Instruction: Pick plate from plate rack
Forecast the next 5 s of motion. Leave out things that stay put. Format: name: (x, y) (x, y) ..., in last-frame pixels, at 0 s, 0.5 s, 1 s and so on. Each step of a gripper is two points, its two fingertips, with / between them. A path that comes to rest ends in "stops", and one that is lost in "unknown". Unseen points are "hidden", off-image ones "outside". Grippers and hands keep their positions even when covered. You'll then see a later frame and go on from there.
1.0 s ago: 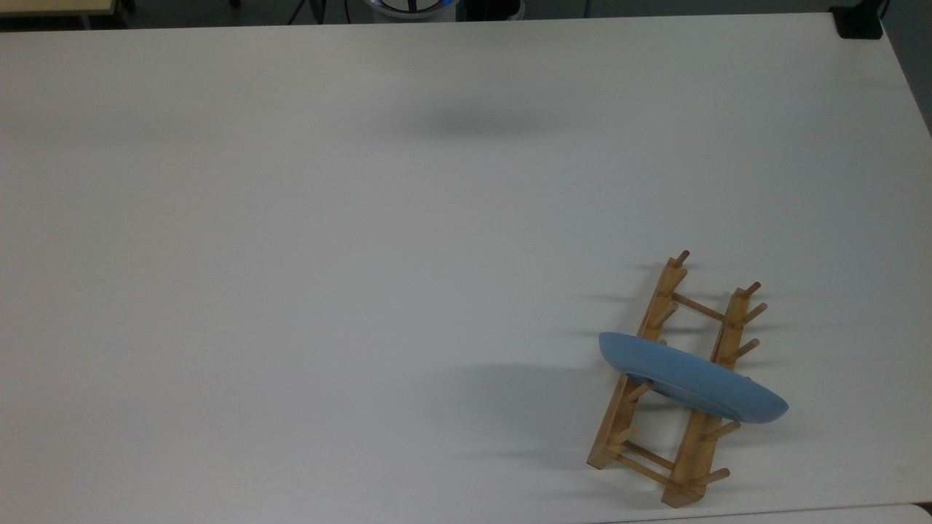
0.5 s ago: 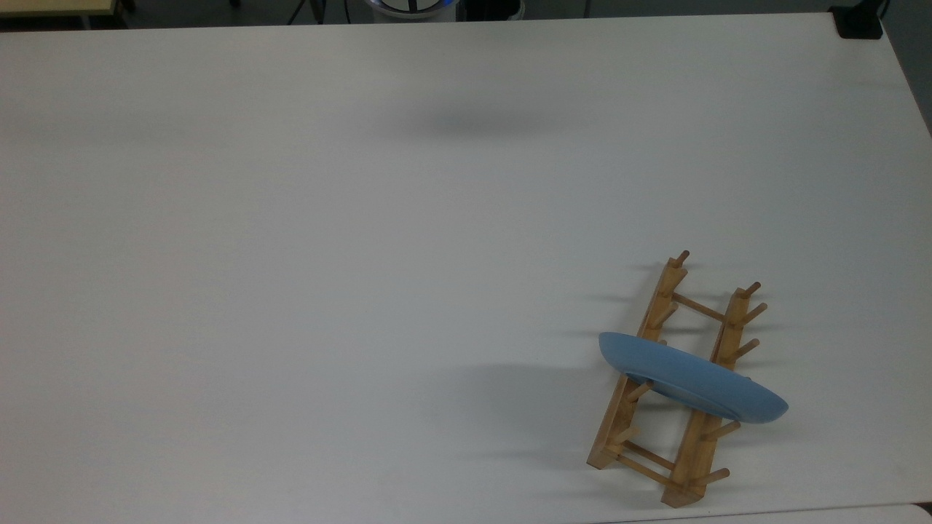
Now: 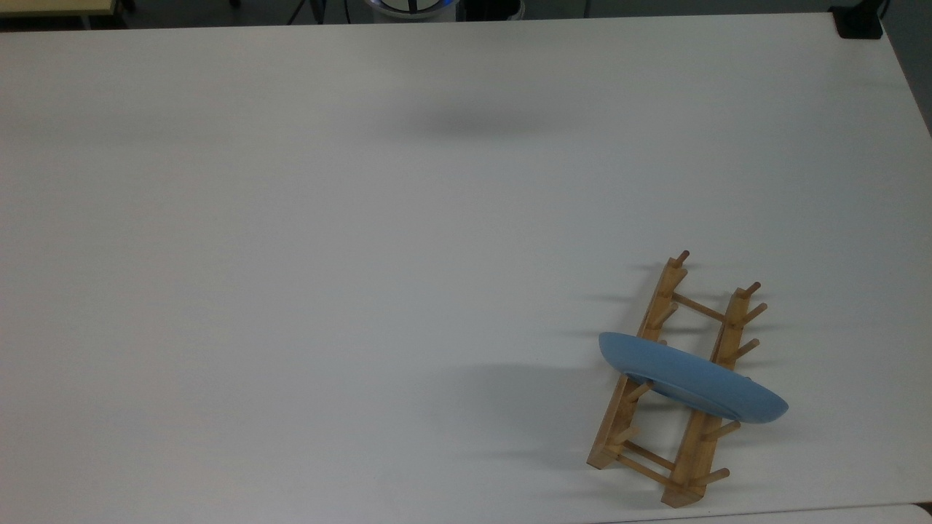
blue plate: (692, 378) (692, 378) (692, 378) (692, 378) (692, 378) (692, 378) (692, 378) (692, 378) (692, 378) (725, 385) (738, 383)
gripper: (322, 15)/(408, 9) (328, 20)/(414, 12) (343, 15)/outside (313, 16)/outside (323, 68)/(413, 42) (475, 199)/(571, 178) (543, 287)/(632, 273) (586, 332)/(670, 318) (612, 361)/(671, 348) (639, 364)/(646, 362) (642, 362)/(648, 361)

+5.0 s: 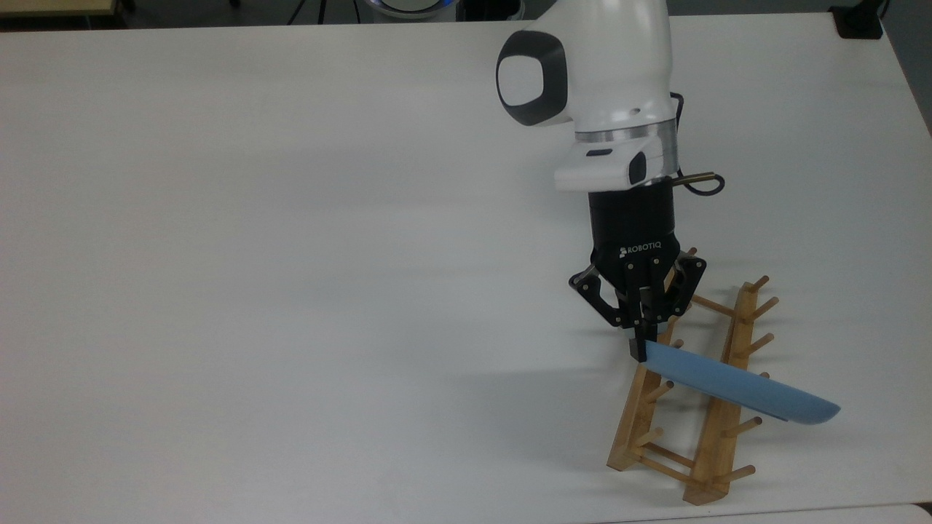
blue plate: (738, 383) (720, 334) (542, 251) (448, 130) (384, 86) (363, 136) (365, 168) stops
gripper: (642, 362)/(649, 360) (610, 307)/(617, 306) (450, 215)/(457, 215) (353, 86)/(359, 84) (302, 93)/(306, 90) (295, 141)/(299, 139) (299, 183)/(303, 181) (271, 182)/(306, 171) (238, 68)/(311, 62) outside (304, 25)/(386, 23)

